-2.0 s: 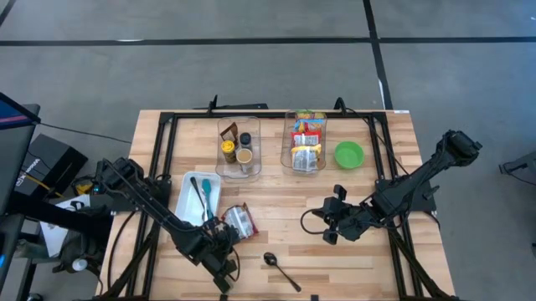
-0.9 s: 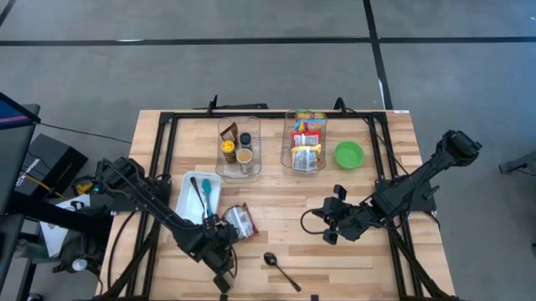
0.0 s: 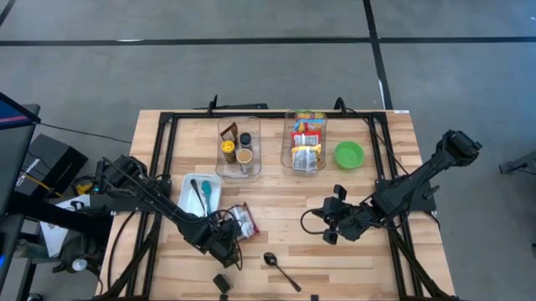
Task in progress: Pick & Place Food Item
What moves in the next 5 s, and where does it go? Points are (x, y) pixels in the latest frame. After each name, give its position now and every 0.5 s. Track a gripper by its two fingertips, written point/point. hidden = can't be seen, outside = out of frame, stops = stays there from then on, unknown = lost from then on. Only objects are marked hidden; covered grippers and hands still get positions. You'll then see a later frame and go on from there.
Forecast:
robot's left gripper: (230, 235)/(235, 246) (231, 235)/(236, 246) (232, 236)/(235, 244) (237, 236)/(238, 238) (241, 247)/(241, 247) (256, 253)/(256, 253) (253, 257)/(253, 257) (239, 244)/(239, 244) (237, 243)/(238, 244) stops

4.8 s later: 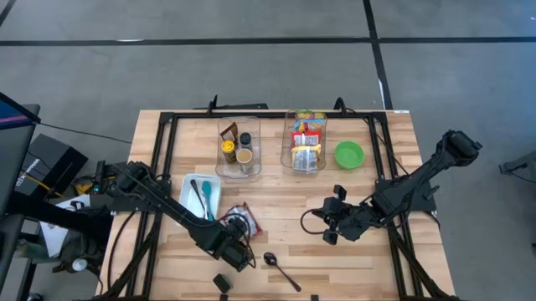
red and silver snack bag: (243, 221) (243, 221) (243, 221) (243, 221) (242, 222) (241, 222) (249, 229) (257, 235) (267, 237) (277, 238) (281, 238)
robot's left gripper: (234, 242)/(240, 247) (234, 241)/(239, 246) (232, 242)/(237, 246) (233, 242)/(235, 244) (234, 243)/(234, 243) (239, 235)/(239, 235) (245, 234)/(245, 234) (256, 238)/(256, 238) (269, 232)/(269, 232) (276, 241)/(276, 241) (277, 241)/(277, 241)
robot's right gripper: (313, 213)/(313, 213) (313, 213)/(313, 213) (313, 213)/(313, 213) (313, 213)/(313, 213) (313, 213)/(313, 213) (313, 213)/(313, 213) (313, 213)/(313, 213) (309, 209)/(309, 209) (304, 220)/(304, 220) (303, 228)/(303, 228) (302, 233)/(299, 221)

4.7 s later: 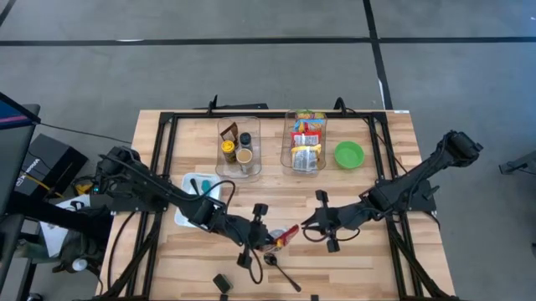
red and silver snack bag: (281, 238) (281, 238) (282, 238) (282, 237) (283, 237) (284, 237) (283, 235) (284, 231) (291, 212) (301, 172) (304, 162)
robot's left gripper: (277, 242)/(277, 242) (278, 241)/(278, 241) (280, 241)/(280, 241) (280, 240)/(280, 240) (279, 240)/(279, 240) (279, 240)/(279, 241) (279, 235)/(278, 242) (275, 224)/(273, 237) (271, 211)/(270, 222) stops
robot's right gripper: (302, 228)/(302, 226) (302, 237)/(298, 222) (296, 237)/(292, 224) (295, 237)/(292, 227) (295, 236)/(292, 229) (295, 236)/(293, 232) (295, 235)/(294, 233) (295, 234)/(295, 233) (299, 214)/(299, 212) (312, 174)/(312, 173) (319, 156)/(319, 155)

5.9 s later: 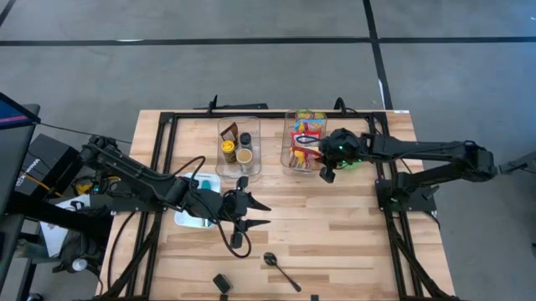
robot's right gripper: (316, 159)/(316, 158) (315, 158)/(316, 157) (316, 158)/(316, 157) (316, 157)/(318, 154) (315, 154)/(321, 145) (318, 150)/(323, 141) (318, 153)/(319, 151) (314, 155)/(314, 155) (313, 154)/(313, 154) (318, 151)/(318, 151) (321, 187)/(321, 187)

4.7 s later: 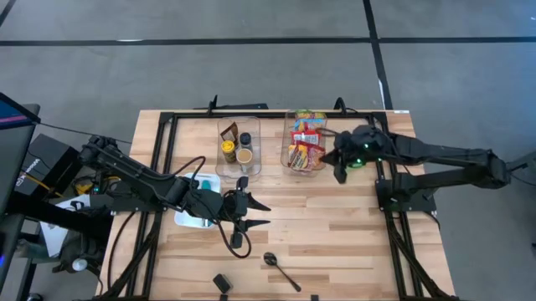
robot's left gripper: (271, 210)/(270, 220) (271, 210)/(270, 220) (269, 216)/(269, 226) (242, 260)/(242, 268) (223, 280)/(224, 286) (214, 269)/(215, 277) (222, 256)/(222, 266) (219, 255)/(218, 265) (216, 258)/(214, 268) (211, 264)/(210, 271) (208, 270)/(205, 276)
robot's right gripper: (319, 159)/(319, 159) (324, 207)/(324, 207) (325, 224)/(325, 224) (321, 228)/(321, 228) (320, 228)/(320, 228) (319, 226)/(319, 226) stops

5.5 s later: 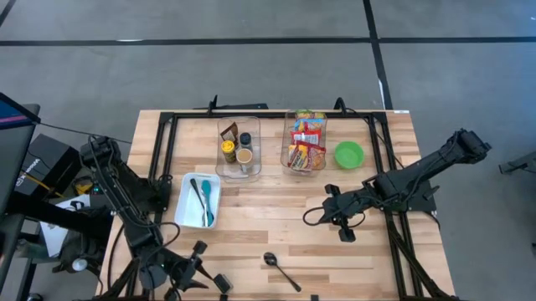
robot's left gripper: (212, 282)/(208, 289) (215, 281)/(211, 288) (227, 267)/(224, 274) (220, 279)/(216, 285) (221, 273)/(212, 286) (221, 267)/(209, 284) (224, 271)/(213, 287) (227, 275)/(216, 292) (229, 277)/(218, 293) stops

